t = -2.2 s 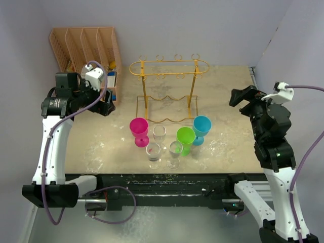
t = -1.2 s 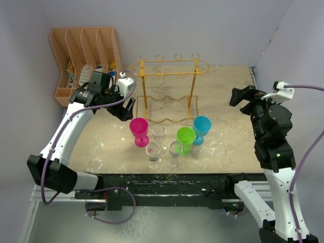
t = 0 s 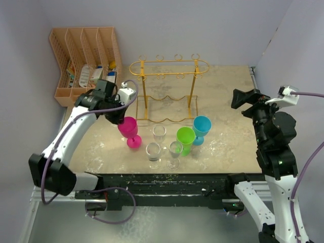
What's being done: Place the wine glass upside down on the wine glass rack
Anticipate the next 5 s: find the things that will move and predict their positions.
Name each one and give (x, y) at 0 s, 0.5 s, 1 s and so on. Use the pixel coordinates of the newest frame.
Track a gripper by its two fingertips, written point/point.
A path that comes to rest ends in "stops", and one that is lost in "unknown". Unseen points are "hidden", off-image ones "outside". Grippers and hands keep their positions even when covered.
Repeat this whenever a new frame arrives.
pink wine glass: (130, 131) (133, 105) (136, 80) (139, 57) (143, 50) (144, 49) (146, 47) (148, 48) (148, 48) (152, 46) (192, 34)
robot's left gripper: (124, 122)/(124, 122) (83, 90)/(83, 90) (111, 80)/(111, 80) (125, 71)/(125, 71) (130, 63)/(130, 63) (133, 63)/(133, 63) (133, 60)/(133, 60) (135, 61)/(135, 61) (136, 62)/(136, 62) (125, 61)/(146, 64) (113, 53)/(132, 57)
robot's right gripper: (236, 89)/(255, 96) (224, 88)/(241, 91) (217, 80)/(220, 73) (182, 62)/(183, 58) (166, 43)/(166, 37) (158, 31)/(157, 26) (155, 32)/(154, 29) (154, 31)/(153, 29) (155, 29)/(155, 29) (159, 27)/(159, 27) (210, 10)/(210, 10)

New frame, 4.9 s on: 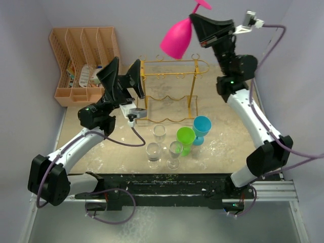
pink wine glass: (181, 33) (220, 36) (237, 50) (224, 53) (216, 51) (202, 58) (198, 61) (196, 63) (196, 66) (197, 67) (196, 69)
robot's left gripper: (119, 59)/(139, 60) (86, 48)/(109, 54) (76, 35)/(100, 50) (90, 55)/(110, 70) (79, 58)/(102, 70) (80, 61)/(102, 73) (83, 63)/(104, 75) (84, 65)/(105, 77) (85, 67)/(106, 78) (86, 68)/(107, 79) (88, 69)/(108, 81)
robot's right gripper: (192, 14)/(192, 13) (228, 19)/(228, 19) (241, 36)/(242, 36) (225, 43)/(226, 42) (216, 42)/(217, 41) (204, 49)/(204, 48) (198, 52)/(198, 52) (196, 54)/(197, 54) (197, 57)/(197, 56) (196, 58)/(196, 58) (195, 61)/(195, 61)

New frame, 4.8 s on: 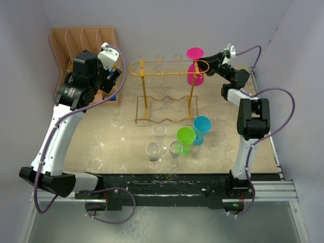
robot's left gripper: (87, 68)/(108, 80) (89, 70)/(109, 81) (89, 70)/(109, 82) (96, 74)/(115, 87) (114, 99)/(123, 121) (119, 114)/(125, 138) (118, 101)/(127, 121) (106, 97)/(121, 115) (99, 94)/(116, 110) (98, 98)/(115, 114) (97, 99)/(115, 115)
robot's right gripper: (195, 60)/(195, 60) (194, 64)/(196, 62) (195, 72)/(202, 59) (210, 73)/(222, 62) (226, 69)/(246, 64) (233, 77)/(253, 80) (226, 98)/(241, 100) (213, 119)/(224, 121) (211, 120)/(220, 123) (207, 120)/(215, 122) (204, 122)/(209, 123)

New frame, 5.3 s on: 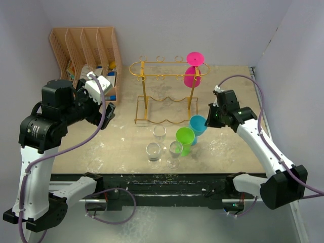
blue wine glass: (196, 129) (224, 99) (238, 53) (199, 32) (162, 41) (153, 41) (143, 46) (143, 49) (140, 52) (137, 53) (134, 57)
robot's left gripper: (97, 99)/(115, 114) (104, 98)/(121, 114) (132, 67)/(144, 71) (142, 45)/(145, 35) (138, 38)/(139, 26) (139, 37)/(139, 27) (139, 33)/(139, 31) (138, 31)/(138, 31) (139, 36)/(140, 34) stops
robot's right gripper: (207, 124)/(207, 124) (237, 99)/(237, 99) (273, 44)/(274, 44) (212, 37)/(212, 37) (182, 49)/(182, 49) (166, 54)/(167, 54) (157, 58)/(158, 58) (152, 65)/(152, 65) (153, 67)/(153, 67) (148, 70)/(148, 70) (139, 79)/(143, 75)

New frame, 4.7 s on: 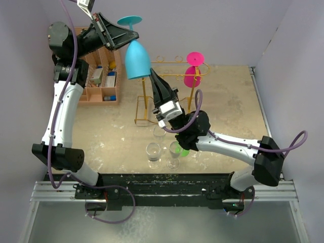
blue wine glass: (136, 53) (133, 60) (124, 54) (113, 53) (110, 56) (128, 60) (135, 62) (137, 63) (138, 64) (140, 66) (140, 68)
robot's left gripper: (139, 36)/(139, 36) (141, 38)/(141, 38) (139, 39)/(140, 39) (109, 34)/(109, 34) (113, 48)/(114, 49) (135, 54)/(135, 55) (141, 56)/(141, 56) (143, 56)/(143, 57) (144, 57)/(144, 57) (145, 60)/(145, 60) (145, 63)/(146, 64)
robot's right gripper: (147, 71)/(148, 71) (136, 80)/(143, 74) (134, 81)/(151, 69) (157, 87)/(183, 69) (181, 91)/(208, 75) (191, 91)/(218, 79) (181, 93)/(206, 80) (173, 90)/(198, 78) (174, 83)/(197, 73) (173, 81)/(195, 71) (176, 78)/(198, 70)

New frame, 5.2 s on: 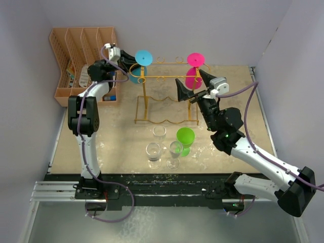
blue wine glass: (140, 69) (143, 72) stops
robot's left gripper: (145, 63)/(145, 64) (145, 57)/(146, 75) (127, 60)/(129, 77) (94, 71)/(101, 90) (97, 100)/(95, 94) (96, 97)/(96, 95) (93, 88)/(93, 88) (96, 84)/(96, 85) (90, 72)/(90, 73) (83, 30)/(84, 31) (91, 68)/(95, 68)
robot's right gripper: (177, 78)/(199, 70) (176, 78)/(197, 69) (175, 78)/(197, 69) (177, 105)/(193, 86) (189, 145)/(193, 123) (189, 156)/(188, 141) (179, 156)/(178, 141) (178, 156)/(176, 143) (177, 156)/(176, 146) (174, 153)/(174, 152) (175, 152)/(175, 151)

